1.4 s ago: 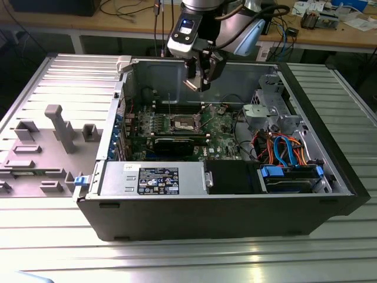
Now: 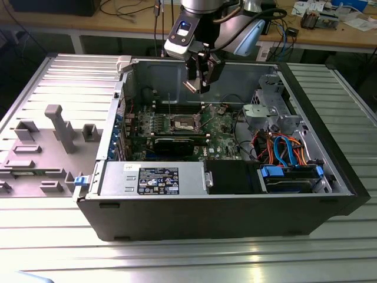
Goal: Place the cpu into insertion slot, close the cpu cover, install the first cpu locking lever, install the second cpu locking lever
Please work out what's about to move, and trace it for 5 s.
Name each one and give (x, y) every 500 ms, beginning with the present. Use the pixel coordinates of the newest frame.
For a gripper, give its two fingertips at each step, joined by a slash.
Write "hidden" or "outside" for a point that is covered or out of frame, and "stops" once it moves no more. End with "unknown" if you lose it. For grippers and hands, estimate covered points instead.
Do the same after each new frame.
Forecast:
gripper: (203, 92)/(192, 81) (203, 92)/(193, 82) (202, 93)/(194, 82) (202, 95)/(194, 84) (201, 96)/(194, 85) (200, 97)/(194, 85) (200, 97)/(193, 85) (200, 97)/(193, 85) (200, 97)/(194, 86) (199, 98)/(194, 86) (198, 100)/(193, 88)

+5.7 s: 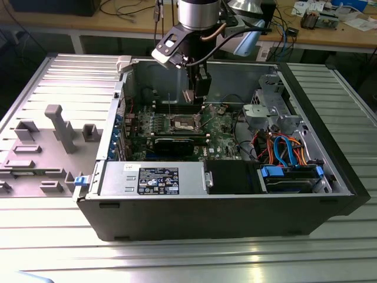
silver square CPU: (189, 96) (189, 97) (188, 98) (188, 99) (187, 100) (186, 102) (185, 103) (184, 105) stops
gripper: (197, 103)/(193, 91) (197, 103)/(193, 91) (197, 103)/(193, 92) (196, 106)/(193, 94) (192, 108)/(189, 96) (191, 109)/(189, 97) (190, 112)/(188, 100) stops

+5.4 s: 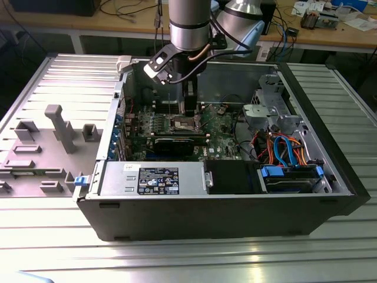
silver square CPU: (183, 108) (183, 108) (183, 108) (183, 110) (183, 112) (183, 113) (182, 115) stops
gripper: (189, 115)/(188, 104) (189, 116)/(188, 104) (190, 116)/(189, 104) (189, 118)/(189, 107) (189, 120)/(188, 108) (187, 121)/(186, 109) (187, 122)/(186, 110) stops

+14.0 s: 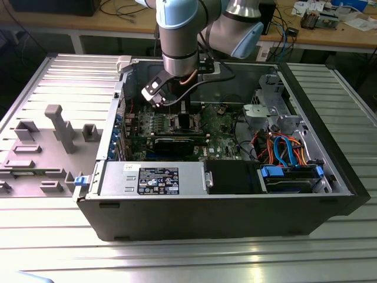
gripper: (185, 129)/(185, 116) (185, 128)/(185, 115) (184, 123)/(184, 116) (183, 120)/(183, 119) (182, 120)/(182, 119) (183, 116)/(183, 116) (183, 112)/(183, 112) stops

